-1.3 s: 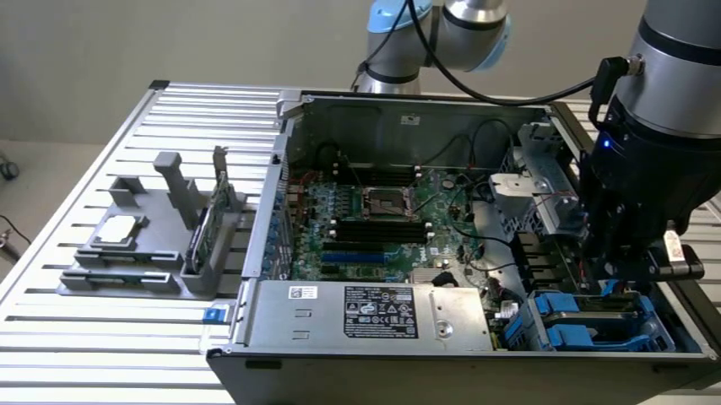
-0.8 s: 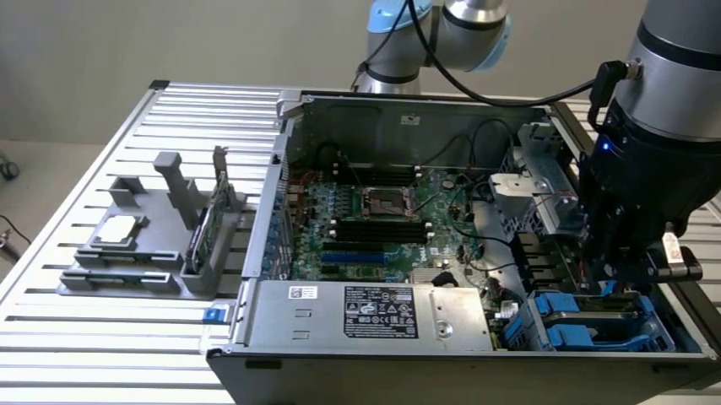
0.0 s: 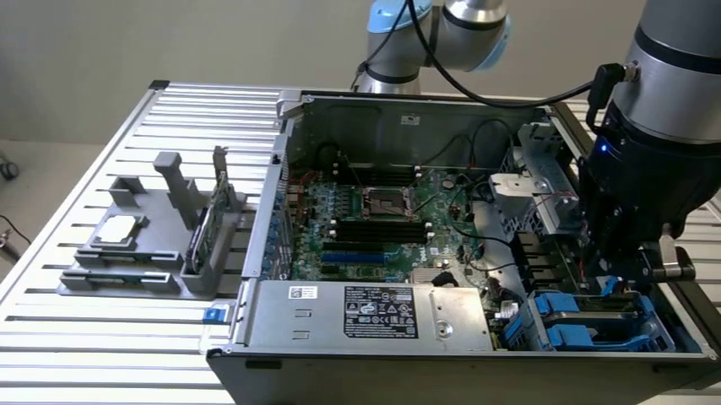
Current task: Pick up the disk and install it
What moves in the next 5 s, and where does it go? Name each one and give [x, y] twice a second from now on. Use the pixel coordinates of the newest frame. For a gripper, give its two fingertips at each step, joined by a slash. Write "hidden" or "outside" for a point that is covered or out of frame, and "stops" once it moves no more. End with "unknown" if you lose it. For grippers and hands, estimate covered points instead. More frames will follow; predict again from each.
black robot gripper: [582, 285]/[606, 286] [582, 287]/[605, 288] [582, 290]/[604, 291] [584, 296]/[606, 297] [586, 301]/[609, 302] [588, 306]/[611, 307] [589, 311]/[612, 312] stops

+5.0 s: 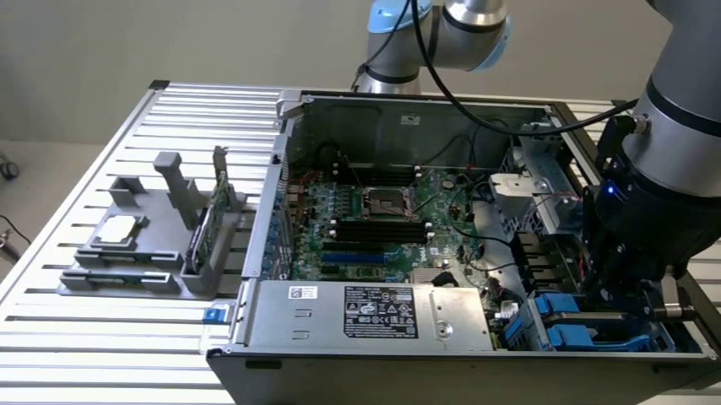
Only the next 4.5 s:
black robot gripper: [588, 313]/[611, 314] [588, 314]/[610, 315] [587, 314]/[610, 316] [588, 315]/[610, 316] [589, 314]/[612, 316] [591, 314]/[614, 315] [588, 311]/[610, 312] [583, 307]/[606, 308] [579, 303]/[601, 304] [574, 299]/[597, 300]

